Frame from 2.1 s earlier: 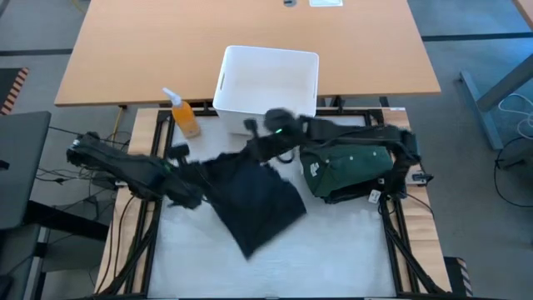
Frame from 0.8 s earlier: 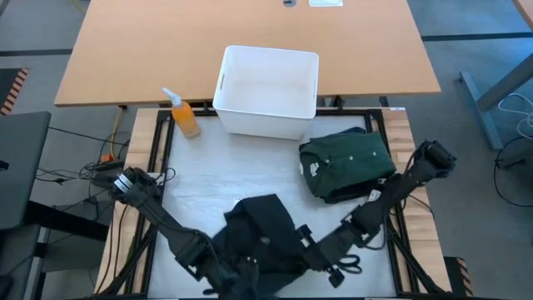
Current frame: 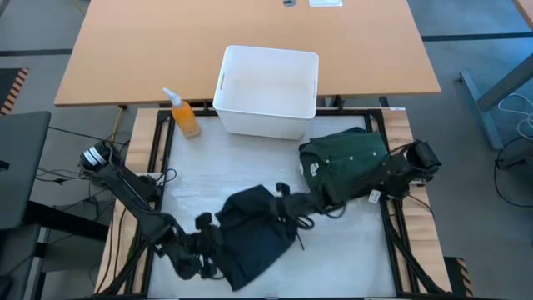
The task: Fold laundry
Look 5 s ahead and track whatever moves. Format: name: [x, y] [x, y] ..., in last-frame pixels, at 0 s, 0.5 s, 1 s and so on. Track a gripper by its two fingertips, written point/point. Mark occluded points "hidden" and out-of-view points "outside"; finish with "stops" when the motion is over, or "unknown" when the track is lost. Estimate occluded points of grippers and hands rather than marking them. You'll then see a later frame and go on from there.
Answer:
black drawstring shorts: [252, 236] [246, 230] [237, 226] [230, 225] stops
robot's left gripper: [229, 248]/[229, 249] [220, 232]/[220, 233] [210, 222]/[211, 228] [198, 216]/[199, 224] [200, 215]/[201, 223] [200, 219]/[201, 226] [189, 202]/[191, 209] [212, 217]/[213, 225] [205, 208]/[206, 216] [198, 208]/[200, 216] [196, 247]/[199, 251]
robot's right gripper: [264, 219]/[264, 218] [252, 198]/[252, 194] [254, 190]/[256, 179] [249, 203]/[251, 191] [239, 215]/[239, 202] [218, 224]/[219, 215] [219, 227]/[220, 219] [238, 211]/[239, 202] [239, 194]/[245, 184] [245, 198]/[252, 186] [249, 202]/[255, 190]

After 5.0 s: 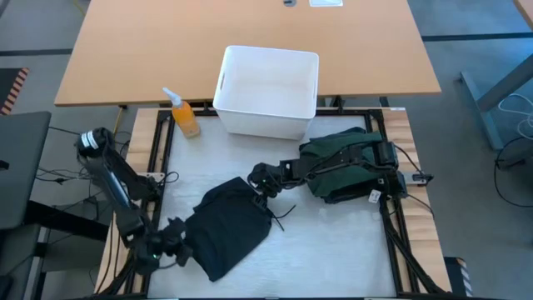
black drawstring shorts: [227, 227] [229, 227] [231, 226] [236, 221] [245, 212] [294, 180] [342, 147] [343, 160] [337, 162] [320, 168] [282, 189]
folded green shirt: [346, 163] [346, 163] [346, 163] [346, 163] [346, 163] [346, 163] [346, 163] [346, 163] [338, 166] [320, 171] [281, 193]
folded black garment with white tag: [347, 167] [347, 167] [347, 167] [347, 167] [347, 167] [347, 167] [347, 167] [347, 167] [340, 170] [322, 175] [284, 198]
robot's left gripper: [196, 249]/[199, 253] [204, 258]/[210, 261] [207, 244]/[214, 248] [217, 237]/[220, 239] [229, 222]/[229, 222] [268, 173]/[268, 173] [332, 154]/[332, 154] [331, 166]/[331, 166] [295, 156]/[297, 162] [244, 169]/[245, 172] [225, 175]/[226, 177]
robot's right gripper: [249, 202]/[255, 190] [248, 201]/[254, 189] [250, 205]/[257, 196] [252, 217]/[253, 217] [250, 208]/[250, 207] [299, 154]/[299, 153] [351, 131]/[352, 131] [363, 149]/[364, 149] [360, 159]/[361, 158] [340, 165]/[341, 164] [302, 187]/[303, 186]

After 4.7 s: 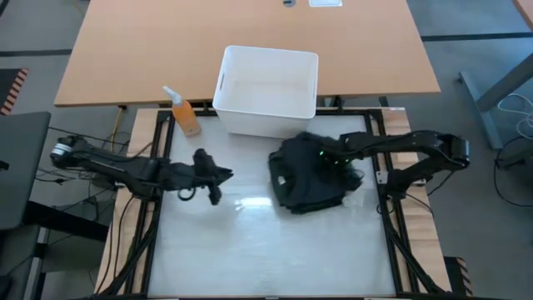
black drawstring shorts: [314, 170] [269, 198] [263, 206] [263, 206] [263, 206] [264, 205] [255, 207] [254, 204] [256, 201] [254, 184] [257, 129]
folded green shirt: [313, 173] [269, 202] [261, 208] [261, 208] [261, 208] hidden hidden hidden hidden hidden hidden
folded black garment with white tag: [315, 178] [272, 206] [266, 212] [266, 212] [266, 212] [267, 211] [259, 214] [258, 210] [259, 205] [257, 186] [260, 134]
robot's left gripper: [233, 171]/[234, 173] [224, 181]/[224, 183] [214, 182]/[215, 186] [214, 202]/[216, 208] [215, 216]/[222, 223] [233, 220]/[239, 225] [242, 214]/[248, 219] [245, 211]/[247, 213] [251, 207]/[251, 208] [248, 190]/[249, 192] [247, 139]/[248, 141]
robot's right gripper: [328, 170]/[329, 169] [287, 196]/[288, 194] [285, 192]/[288, 186] [304, 181]/[312, 168] [309, 192]/[315, 184] [297, 198]/[304, 192] [277, 213]/[282, 208] [274, 214]/[275, 213] [273, 214]/[273, 212] [274, 193]/[275, 191] [275, 143]/[276, 141]

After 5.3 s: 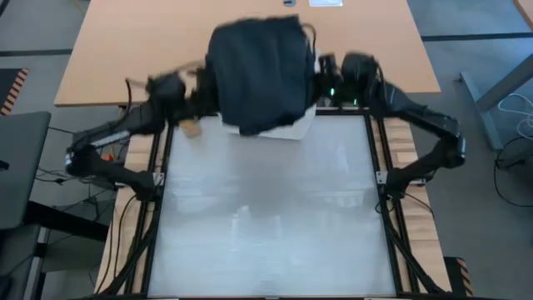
black drawstring shorts: [261, 73] [265, 77] [270, 81] [267, 86] [265, 90] [265, 91] [267, 93] stops
robot's left gripper: [251, 88]/[252, 89] [272, 65]/[273, 65] [263, 89]/[264, 90] [250, 83]/[252, 84] [227, 72]/[229, 74] [273, 92]/[274, 92] [272, 94]/[272, 94] [271, 91]/[271, 91] [245, 82]/[245, 82] [229, 114]/[229, 114] [211, 116]/[211, 116]
robot's right gripper: [281, 90]/[282, 89] [293, 73]/[295, 72] [289, 93]/[291, 93] [296, 94]/[298, 93] [297, 94]/[299, 92] [299, 85]/[301, 83] [305, 82]/[309, 79] [319, 79]/[330, 70] [285, 90]/[292, 78] [276, 104]/[277, 103] [280, 76]/[281, 75]

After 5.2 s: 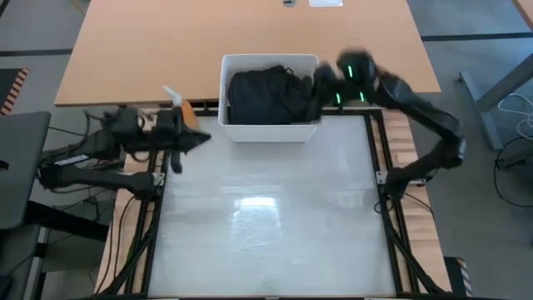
robot's left gripper: [213, 134]/[213, 134] [235, 180]/[235, 180] [225, 171]/[225, 171] [216, 170]/[216, 170] [210, 169]/[210, 169] stops
robot's right gripper: [289, 94]/[290, 93] [298, 180]/[298, 180] [302, 172]/[302, 172] [320, 167]/[320, 167] [332, 168]/[332, 167] stops

